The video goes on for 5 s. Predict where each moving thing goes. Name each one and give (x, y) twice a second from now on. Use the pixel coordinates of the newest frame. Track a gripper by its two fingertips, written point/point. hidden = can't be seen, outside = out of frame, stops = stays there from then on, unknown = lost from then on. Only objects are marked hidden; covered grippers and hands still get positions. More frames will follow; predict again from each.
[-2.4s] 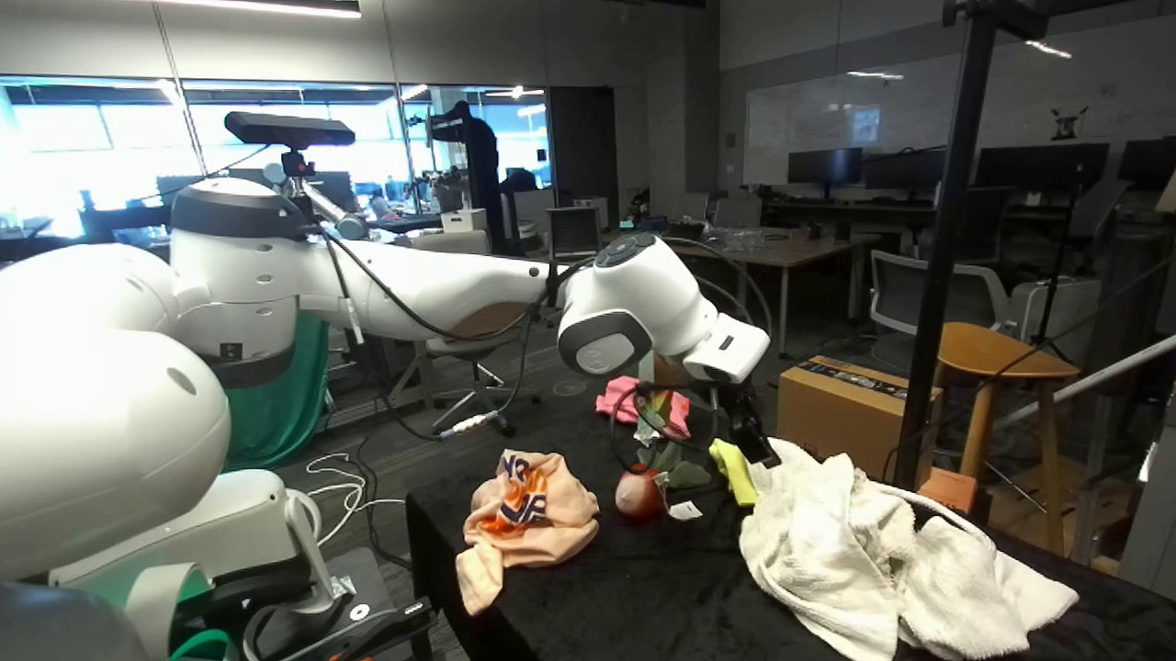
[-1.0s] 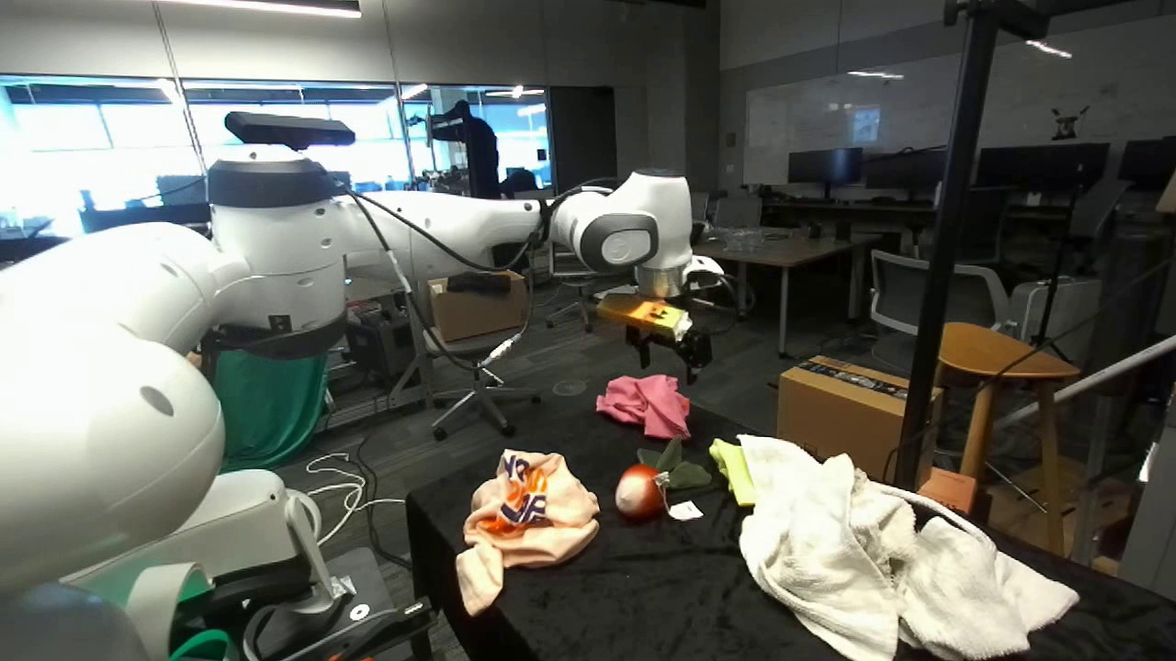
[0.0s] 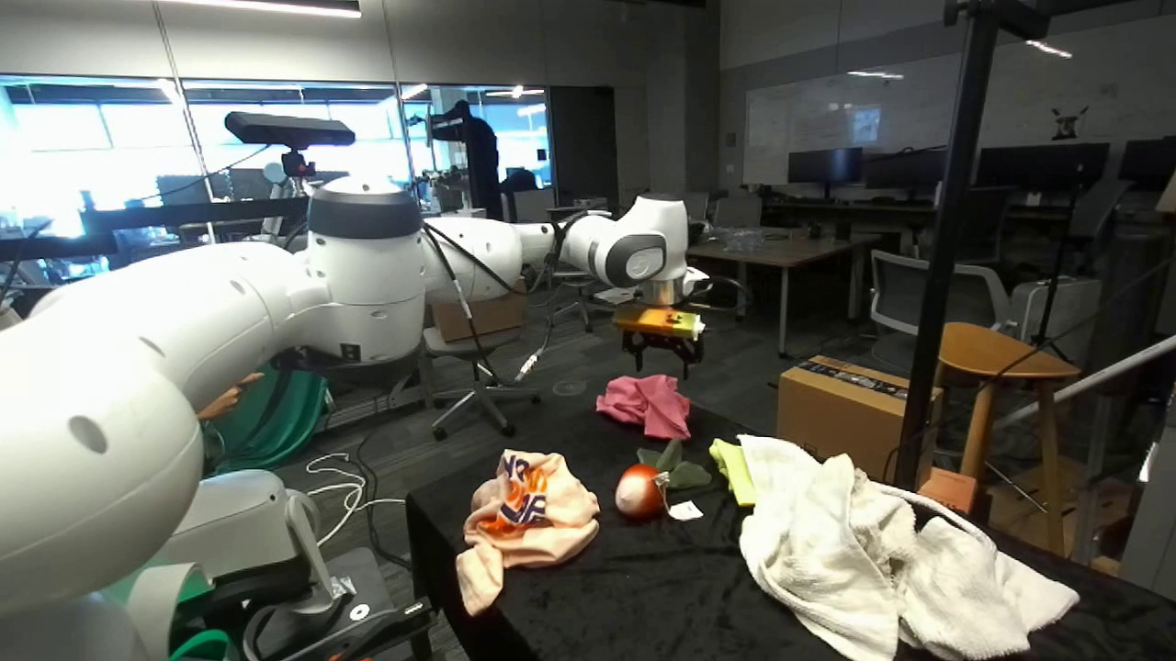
pink cloth: (645, 404) (645, 404) (645, 404) (645, 404) (645, 404) (645, 404) (645, 406) (655, 395) (692, 386) (726, 390) (768, 391)
gripper: (685, 375)/(642, 368) (684, 393)/(642, 388) (671, 389)/(630, 382) (662, 381)/(622, 375) (671, 388)/(631, 387) (671, 398)/(646, 398) (667, 399)/(663, 399) (681, 378)/(677, 378) (708, 351)/(704, 351) (728, 354)/(725, 352) (757, 355)/(753, 353)

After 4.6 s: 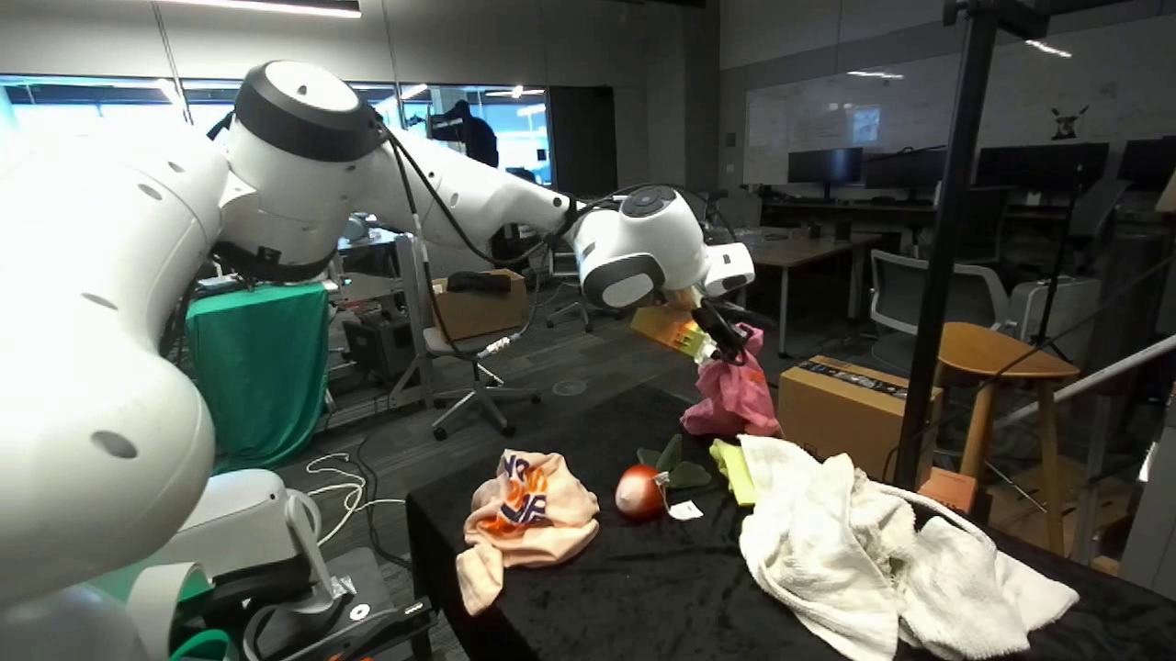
pink cloth: (733, 391) (774, 393) (777, 422) (795, 468) (808, 472) (807, 472) (805, 473) (803, 481) (803, 490) (801, 506) (801, 507)
gripper: (733, 354)/(730, 353) (761, 355)/(758, 353) (778, 387)/(775, 384) (810, 439)/(807, 437) (853, 441)/(849, 438) (852, 446)/(826, 427) (830, 427)/(790, 403) (772, 426)/(734, 405) (717, 429)/(678, 411) (684, 448)/(642, 428) (675, 471)/(633, 442)

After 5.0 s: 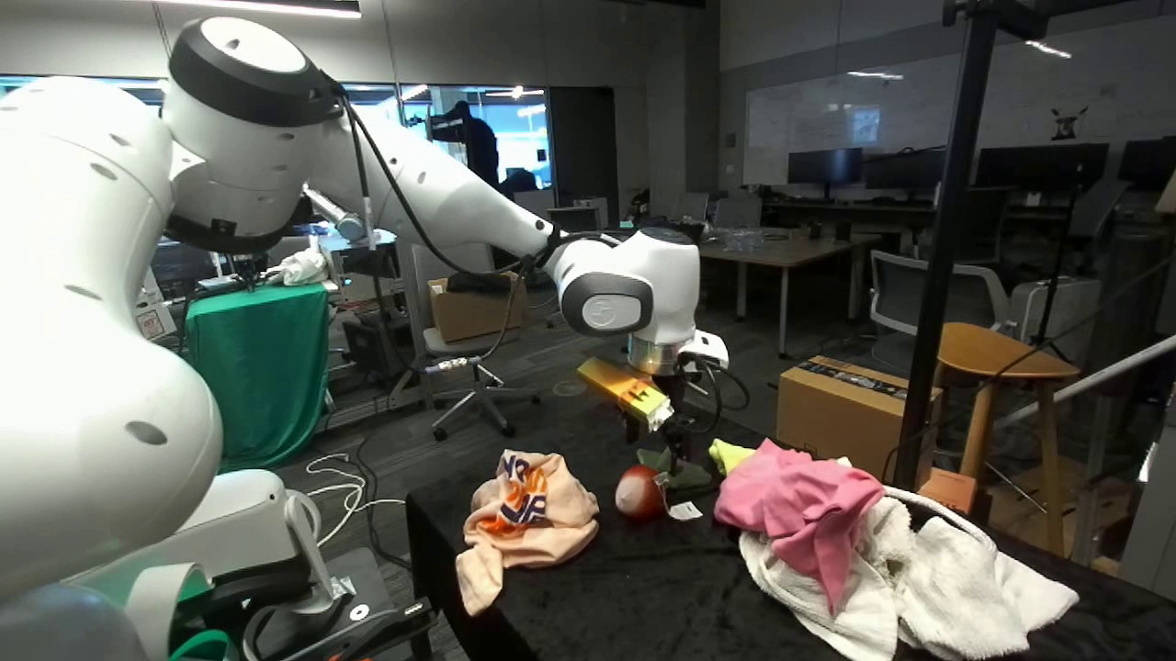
pink cloth: (801, 507) (801, 507) (801, 507) (801, 507) (801, 507) (801, 507) (803, 508) (809, 513) (816, 519) stops
red plush radish with green leaves: (656, 483) (656, 483) (654, 485) (652, 488) (659, 486) (678, 482) (706, 485) (723, 500) (738, 512) (748, 520) (745, 519)
gripper: (675, 471)/(633, 442) (652, 476)/(612, 446) (643, 492)/(603, 462) (649, 503)/(616, 480) (645, 496)/(634, 488) (668, 483)/(661, 478) (699, 488)/(692, 482) (722, 504)/(716, 497) (751, 525)/(744, 518) (752, 527)/(746, 520) (761, 537)/(738, 510)

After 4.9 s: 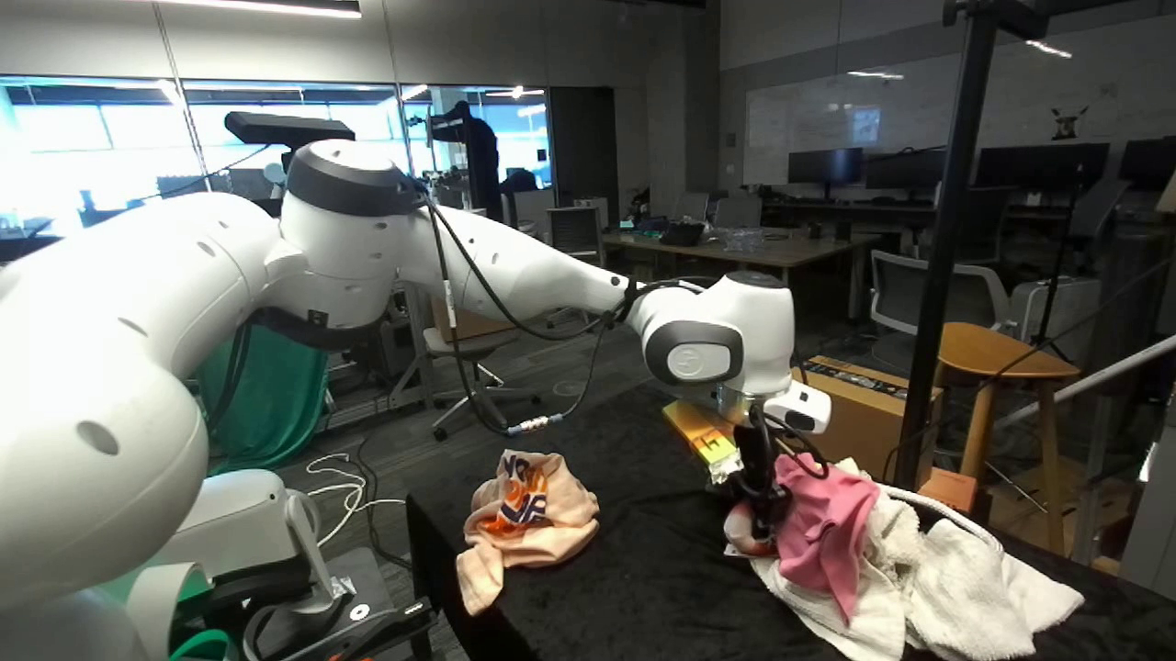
red plush radish with green leaves: (748, 520) (738, 517) (731, 514) (715, 514) stops
gripper: (758, 534)/(740, 513) (768, 539)/(733, 499) (767, 522)/(731, 484) (759, 497)/(721, 465) (730, 484)/(686, 454) (664, 473)/(617, 441) (605, 485)/(558, 450) (579, 498)/(529, 466) (560, 497)/(510, 468) (536, 492)/(487, 463) (527, 492)/(480, 462)

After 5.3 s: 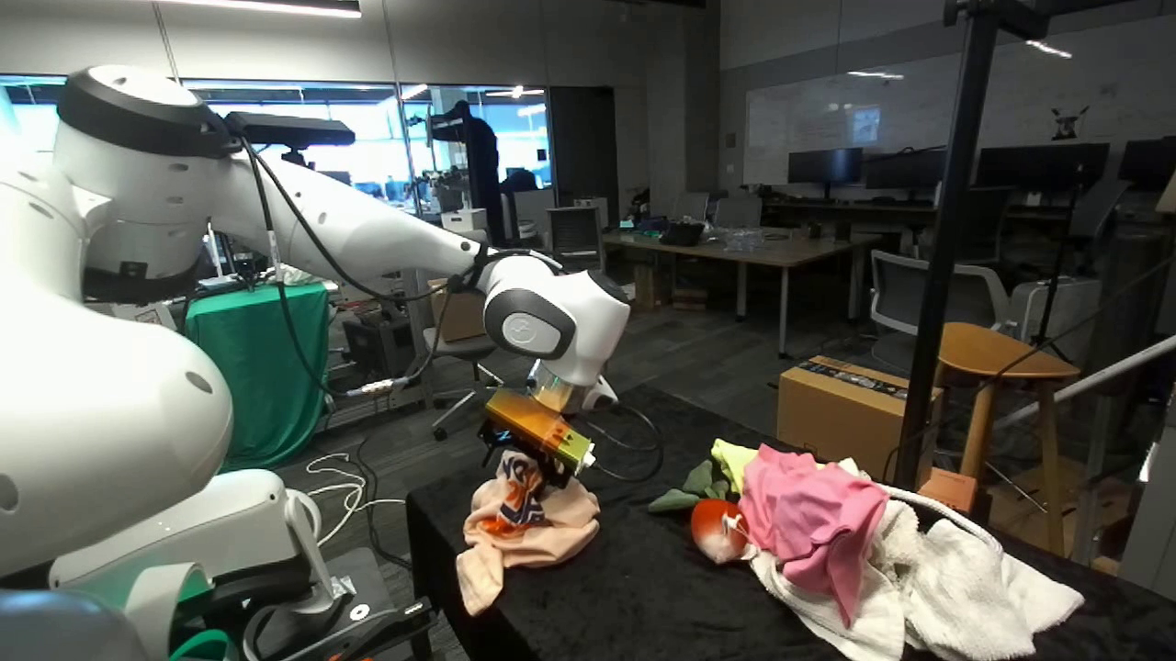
peach printed shirt: (526, 521) (526, 523) (526, 525) (534, 521) (563, 504) (627, 469) (691, 433) (731, 412) (776, 433) (810, 468) (821, 471)
gripper: (534, 496)/(487, 466) (544, 503)/(497, 475) (533, 504)/(509, 490) (546, 484)/(542, 481) (599, 459)/(595, 456) (646, 417)/(642, 413) (693, 365)/(689, 361) (725, 336)/(722, 331) (781, 353)/(779, 348) (830, 403)/(825, 397) (813, 433)/(786, 402)

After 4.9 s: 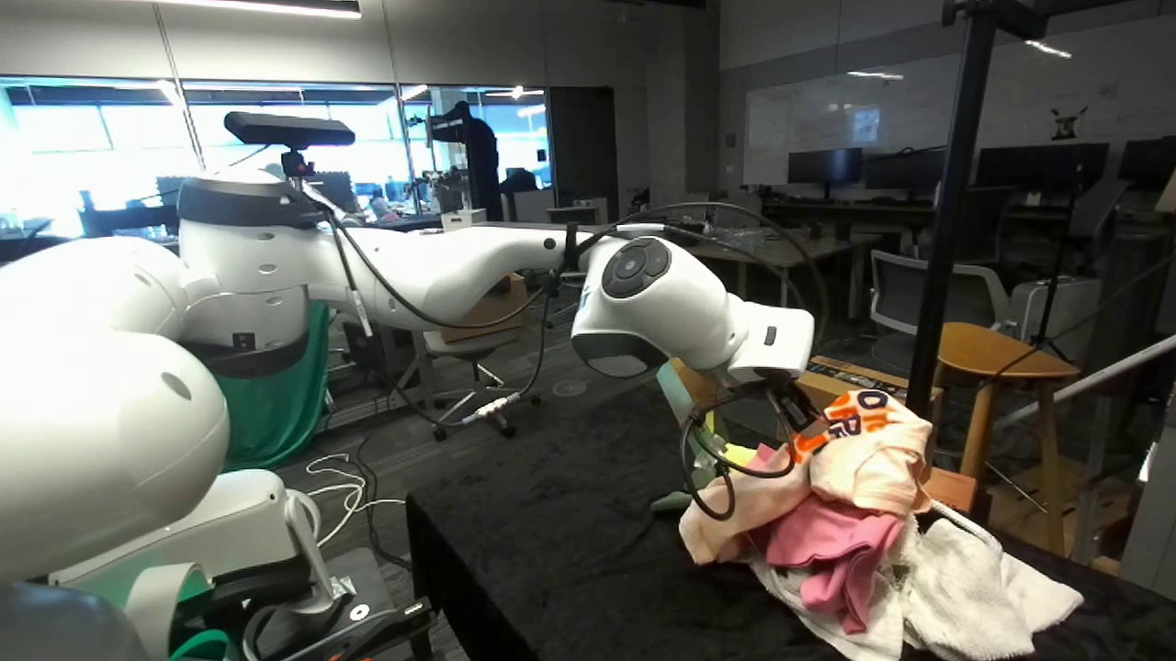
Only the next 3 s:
gripper: (821, 429)/(800, 403) (781, 436)/(741, 395) (711, 449)/(663, 411) (657, 437)/(595, 397) (631, 421)/(555, 381) (575, 385)/(496, 344) (567, 332)/(503, 290)

